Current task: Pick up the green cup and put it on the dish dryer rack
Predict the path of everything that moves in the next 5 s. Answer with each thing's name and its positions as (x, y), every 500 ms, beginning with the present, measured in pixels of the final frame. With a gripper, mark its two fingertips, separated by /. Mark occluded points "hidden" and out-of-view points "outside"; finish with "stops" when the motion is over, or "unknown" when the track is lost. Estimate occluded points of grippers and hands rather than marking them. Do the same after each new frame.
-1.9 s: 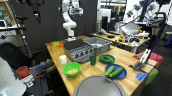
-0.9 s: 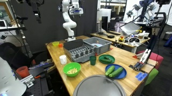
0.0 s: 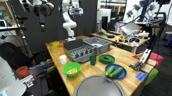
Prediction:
left gripper: (43, 32)/(42, 28) (43, 32)/(42, 28) (43, 32)/(42, 28) (46, 32)/(45, 28) (51, 33)/(50, 29) (54, 35)/(53, 30) (54, 35)/(53, 31) (54, 35)/(53, 31) (62, 40)/(63, 36) (71, 44)/(74, 41) (78, 47)/(80, 43)

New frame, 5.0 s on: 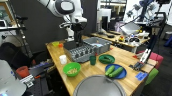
dark green cup: (93, 60) (93, 60) (93, 60) (93, 60) (93, 60) (93, 60) (93, 60) (93, 60) (96, 59) (97, 50) (91, 37)
left gripper: (78, 47)/(80, 43) (78, 47)/(80, 43) (84, 47)/(86, 43) (91, 54)/(91, 50) (91, 57)/(92, 53) (91, 60)/(93, 55) (92, 63)/(94, 58) (93, 61)/(94, 59) (96, 60)/(96, 58) (97, 52)/(97, 51) (91, 39)/(91, 38)

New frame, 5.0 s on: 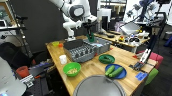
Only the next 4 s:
dark green cup: (91, 37) (84, 42) (79, 47) (78, 51) (78, 51) stops
left gripper: (91, 39)/(91, 38) (85, 43)/(84, 42) (81, 48)/(80, 47) (80, 52)/(79, 50) (80, 52)/(78, 50) (81, 52)/(76, 50) (82, 51)/(76, 49) (83, 48)/(78, 45) (83, 45)/(78, 42)

